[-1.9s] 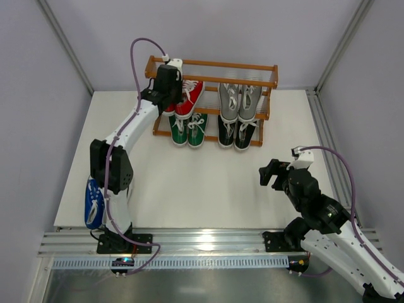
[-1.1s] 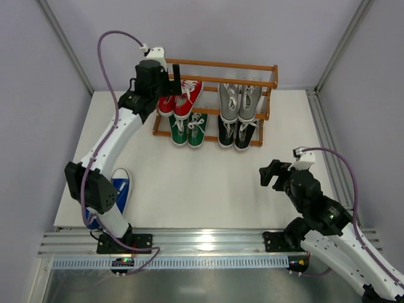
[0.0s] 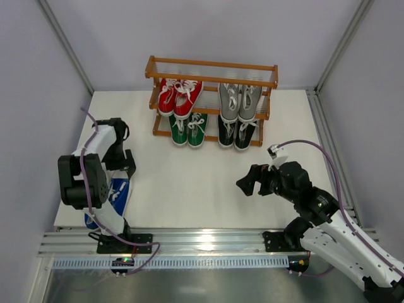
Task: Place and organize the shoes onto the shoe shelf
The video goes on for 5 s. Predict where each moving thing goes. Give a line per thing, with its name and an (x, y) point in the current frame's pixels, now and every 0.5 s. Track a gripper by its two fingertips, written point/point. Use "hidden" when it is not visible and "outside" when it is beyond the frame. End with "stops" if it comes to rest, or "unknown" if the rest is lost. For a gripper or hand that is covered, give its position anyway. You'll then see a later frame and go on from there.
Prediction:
blue sneaker: (95, 199) (95, 199) (96, 199) (106, 198) (143, 187) (183, 186) (191, 189) stops
blue sneaker: (117, 198) (117, 198) (118, 198) (124, 197) (162, 189) (200, 193) (212, 197) stops
robot's left gripper: (105, 185)/(128, 180) (91, 188)/(113, 181) (96, 194)/(118, 189) (114, 193)/(114, 193) (155, 183)/(155, 183) (200, 183)/(200, 183) (200, 173)/(219, 168) (190, 183)/(211, 189) (194, 192)/(213, 204) (192, 195)/(209, 207) (201, 202)/(201, 202)
robot's right gripper: (237, 183)/(255, 179) (237, 184)/(254, 179) (238, 185)/(256, 180) (242, 183)/(259, 179) (246, 180)/(266, 177) (252, 174)/(273, 173) stops

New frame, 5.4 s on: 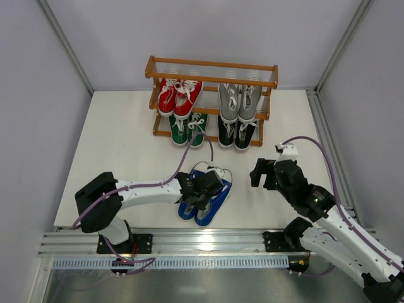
blue sneaker: (193, 191) (194, 189) (193, 178) (196, 122) (196, 67) (196, 59) (195, 50) (196, 51) hidden hidden hidden
blue sneaker: (214, 198) (213, 196) (214, 186) (220, 134) (222, 72) (221, 62) (220, 52) (221, 52) (219, 60) stops
robot's left gripper: (200, 202)/(204, 205) (202, 203)/(202, 203) (202, 184)/(202, 184) (204, 134)/(204, 134) (208, 78)/(208, 78) (208, 63)/(208, 63) (206, 55)/(206, 55) (208, 60)/(208, 60) (197, 44)/(206, 43) (181, 38)/(208, 36) (167, 81)/(192, 78)

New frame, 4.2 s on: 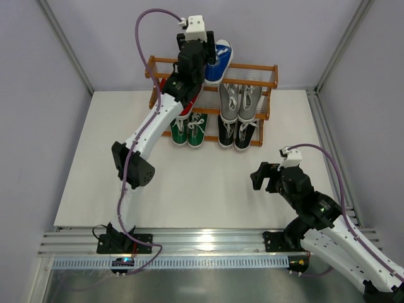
robot's left gripper: (192, 43)/(209, 41) (170, 44)/(198, 41) (165, 109)/(188, 106) (155, 147)/(176, 144) (149, 161)/(169, 158) (148, 164)/(168, 162) (147, 165)/(168, 162) (147, 165)/(167, 162) (147, 165)/(167, 162) (156, 163)/(176, 161) (163, 163)/(183, 163)
robot's right gripper: (252, 175)/(272, 175) (252, 174)/(273, 174) (247, 164)/(268, 163) (216, 93)/(241, 91) (203, 74)/(227, 76) (212, 67)/(218, 68) (214, 70)/(215, 70) (214, 73)/(215, 73) (200, 73)/(225, 73) (250, 103)/(275, 106) (243, 151)/(265, 151)

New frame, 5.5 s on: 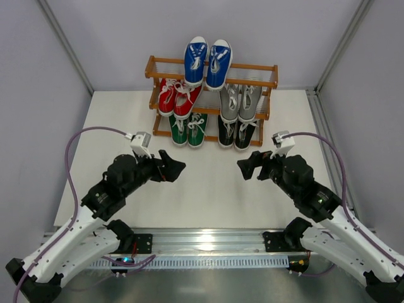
robot's left gripper: (167, 162)/(185, 164) (173, 155)/(191, 158) (166, 155)/(187, 154) (148, 149)/(169, 145) (141, 157)/(161, 152) (141, 158)/(161, 153) (141, 159)/(161, 154) (140, 160)/(160, 155) (140, 161)/(160, 156) (141, 162)/(161, 157) (144, 163)/(164, 159)
robot's right gripper: (239, 161)/(259, 157) (254, 152)/(276, 147) (263, 151)/(287, 152) (278, 152)/(278, 152) (259, 152)/(259, 152) (259, 141)/(259, 141) (266, 131)/(266, 131) (266, 125)/(266, 125) (262, 115)/(262, 115) (263, 104)/(263, 104) (270, 127)/(270, 127)

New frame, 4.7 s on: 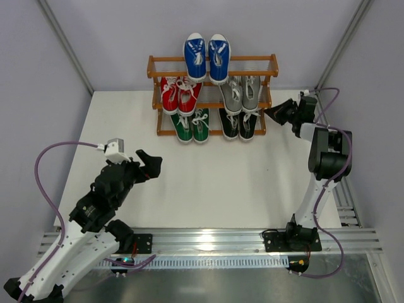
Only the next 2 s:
robot's left gripper: (141, 162)/(161, 157) (149, 160)/(169, 158) (159, 151)/(178, 151) (162, 147)/(181, 147) (163, 146)/(182, 147)
robot's right gripper: (265, 111)/(265, 111) (273, 122)/(273, 122) (266, 140)/(286, 135) (265, 147)/(284, 140) (264, 149)/(283, 142)

